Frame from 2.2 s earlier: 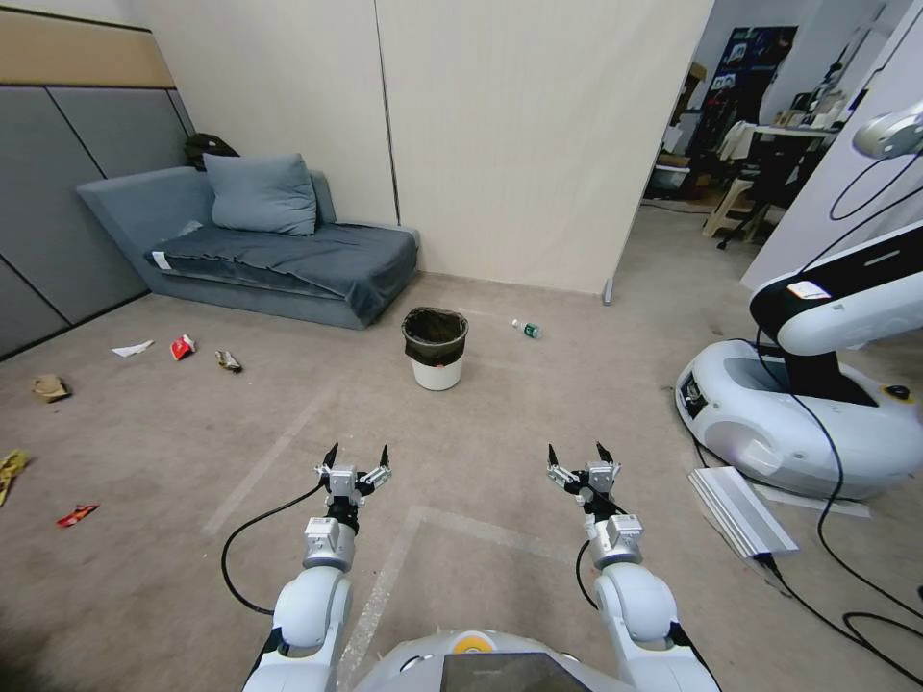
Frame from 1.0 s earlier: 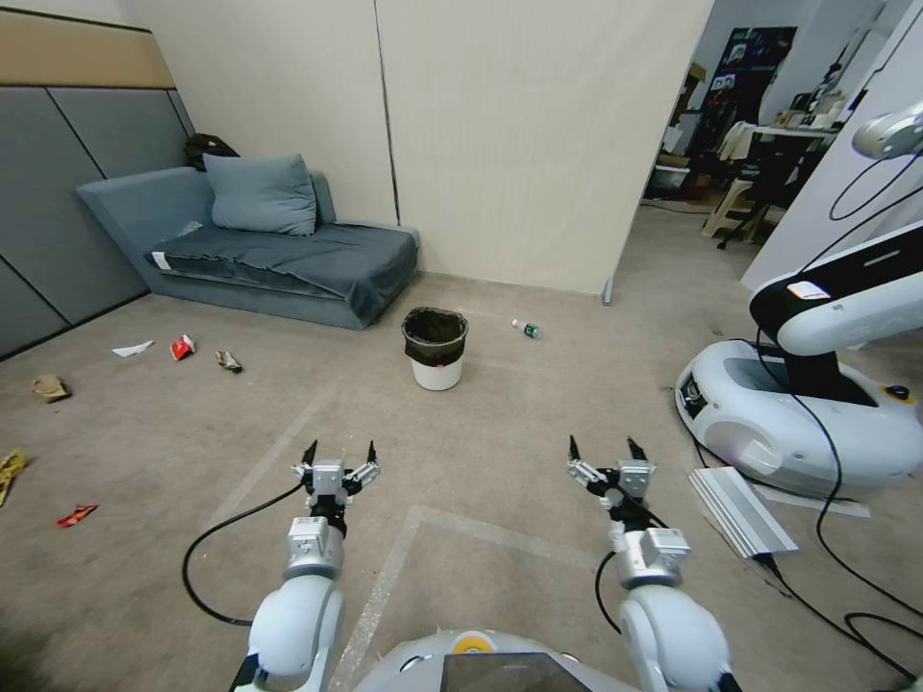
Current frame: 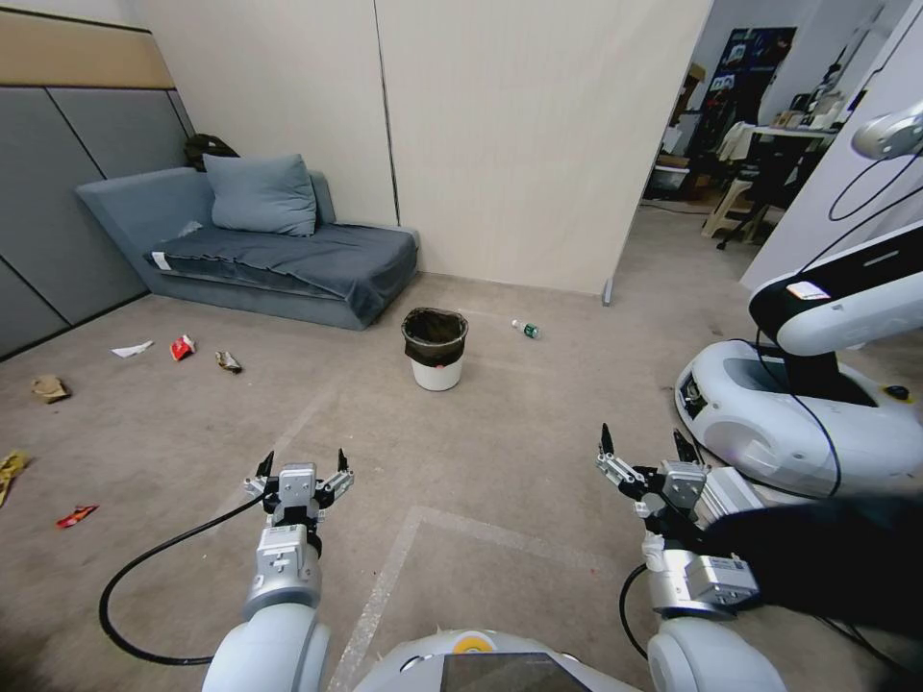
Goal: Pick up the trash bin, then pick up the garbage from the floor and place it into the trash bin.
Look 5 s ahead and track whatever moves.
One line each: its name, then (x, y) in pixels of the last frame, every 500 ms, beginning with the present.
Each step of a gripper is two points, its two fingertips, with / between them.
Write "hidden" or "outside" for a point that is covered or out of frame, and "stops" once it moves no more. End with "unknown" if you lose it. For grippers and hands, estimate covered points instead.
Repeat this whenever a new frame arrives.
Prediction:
white trash bin with black liner: (434, 347) (434, 363) (434, 379) (433, 398) (433, 417) (431, 443) (430, 468) (430, 479) stops
plastic bottle with green label: (526, 329) (531, 340) (535, 352) (539, 365) (547, 378) (552, 394) (557, 411) (560, 417) stops

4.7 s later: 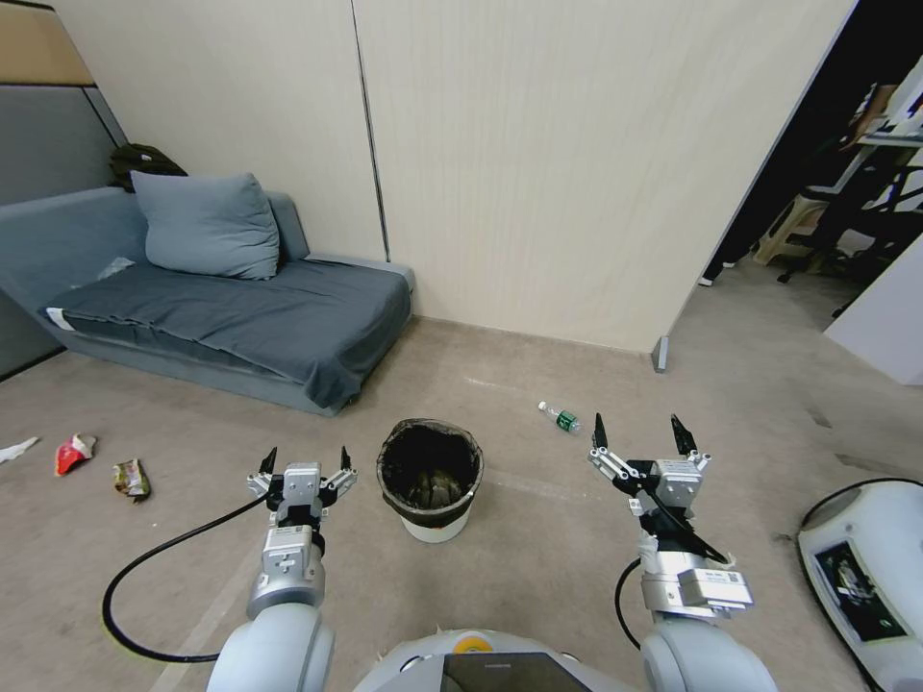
robot's left gripper: (278, 452)/(344, 450) (287, 456)/(350, 452) (323, 458)/(380, 454) (332, 453)/(388, 452) (352, 447)/(404, 449) (355, 445)/(404, 446) (358, 456)/(403, 454) (359, 464)/(403, 462) (360, 478)/(401, 474) (376, 487)/(405, 483) (393, 492)/(399, 491)
robot's right gripper: (669, 417)/(596, 416) (668, 417)/(595, 416) (659, 418)/(588, 418) (651, 419)/(582, 420) (644, 422)/(576, 423) (637, 424)/(570, 426) (634, 426)/(568, 428) stops

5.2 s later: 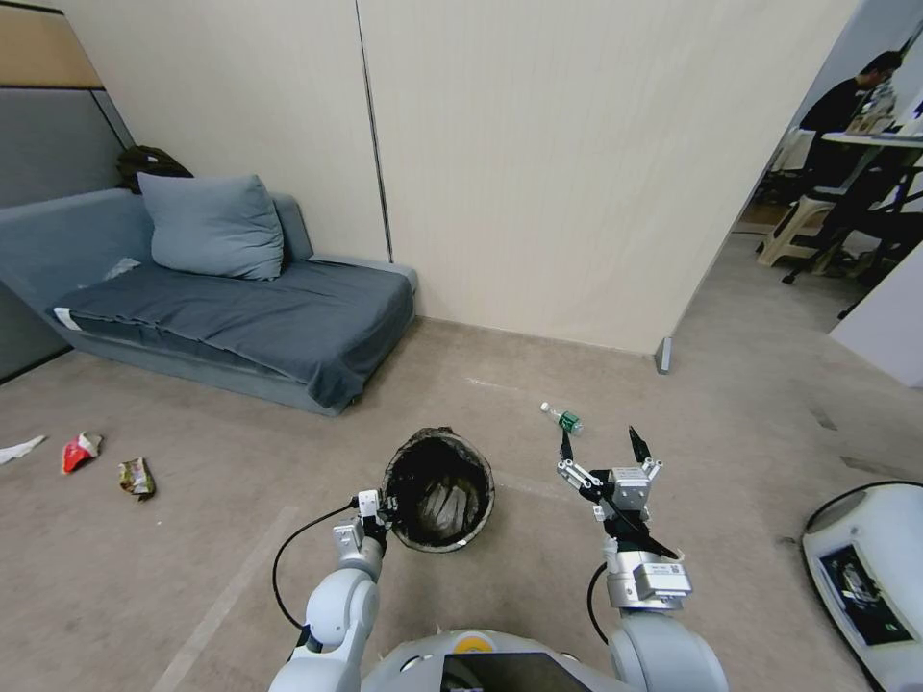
white trash bin with black liner: (438, 490) (436, 493) (404, 474) (377, 456) (372, 450) (376, 449) (381, 446) (383, 446) (386, 449) (390, 453) (385, 457)
plastic bottle with green label: (564, 419) (564, 419) (561, 418) (561, 418) (562, 421) (562, 426) (569, 443) (574, 457) stops
robot's left gripper: (396, 496)/(398, 496) (387, 500)/(389, 499) (345, 462)/(346, 462) (303, 441)/(303, 441) (306, 438)/(306, 438) (311, 436)/(312, 436) (316, 436)/(316, 436) (320, 434)/(320, 434) (323, 434)/(323, 434) (331, 440)/(331, 440) (322, 445)/(322, 445)
robot's right gripper: (627, 429)/(563, 431) (631, 430)/(566, 430) (636, 426)/(568, 426) (645, 429)/(577, 427) (649, 426)/(580, 424) (649, 426)/(580, 425) (647, 428)/(578, 427) (646, 425)/(577, 425) (637, 425)/(569, 427) (622, 407)/(566, 414) (604, 406)/(563, 424)

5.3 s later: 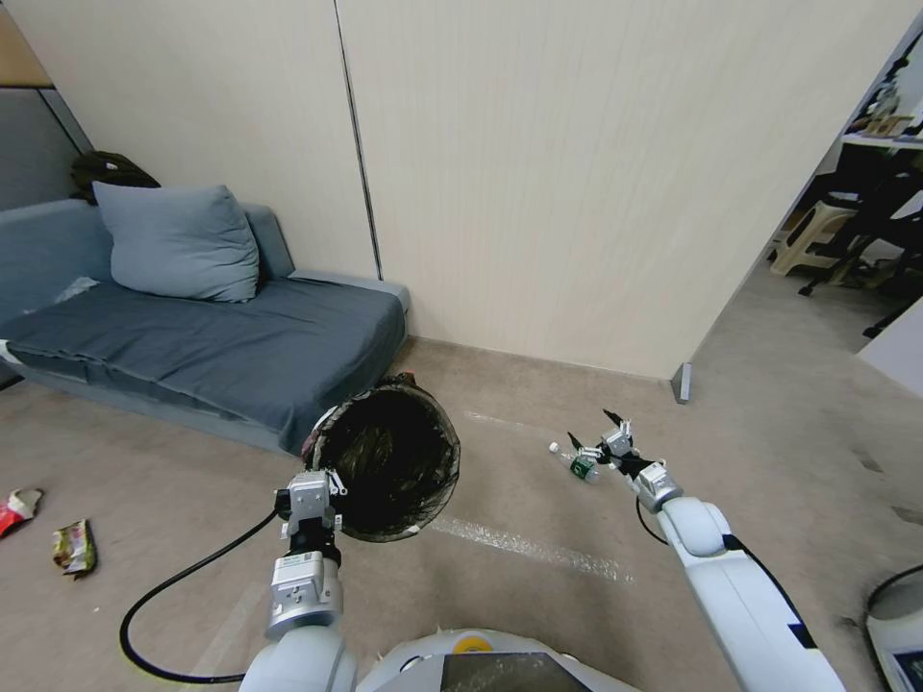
plastic bottle with green label: (575, 463) (575, 463) (575, 463) (575, 463) (575, 463) (575, 463) (579, 464) (584, 463) (580, 463) (586, 451) (560, 407)
robot's right gripper: (602, 413)/(568, 435) (595, 425)/(569, 452) (590, 445)/(566, 470) (601, 455)/(576, 476) (610, 459)/(584, 475) (589, 457)/(564, 470) (595, 467)/(571, 477) (592, 475)/(578, 480) (584, 475)/(574, 478) (588, 462)/(577, 466) (558, 420)/(544, 429)

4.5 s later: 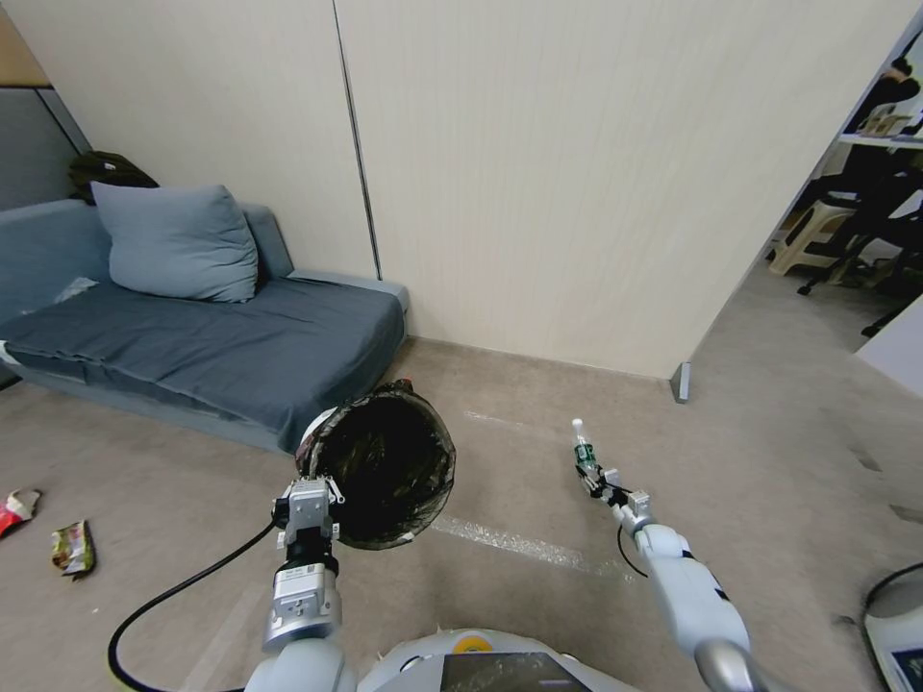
white trash bin with black liner: (376, 466) (385, 469) (408, 476) (412, 476) (414, 477) (417, 479) (419, 482) (418, 483) (414, 479) stops
plastic bottle with green label: (586, 451) (560, 407) (476, 427) (440, 481) (438, 477) (429, 479) (416, 487) stops
robot's left gripper: (316, 451)/(317, 451) (328, 454)/(328, 454) (352, 458)/(352, 458) (355, 457)/(356, 457) (359, 458)/(360, 458) (366, 461)/(366, 461) (367, 462)/(367, 462) (360, 464)/(361, 464) (354, 461)/(354, 461) stops
robot's right gripper: (588, 462)/(577, 466) (558, 420)/(544, 429) (487, 451)/(475, 472) (450, 494)/(438, 515) (439, 487)/(427, 505) (450, 471)/(429, 502) (464, 457)/(429, 501) (545, 407)/(488, 433) (615, 425)/(553, 429) (611, 429)/(551, 431) (605, 424)/(545, 427)

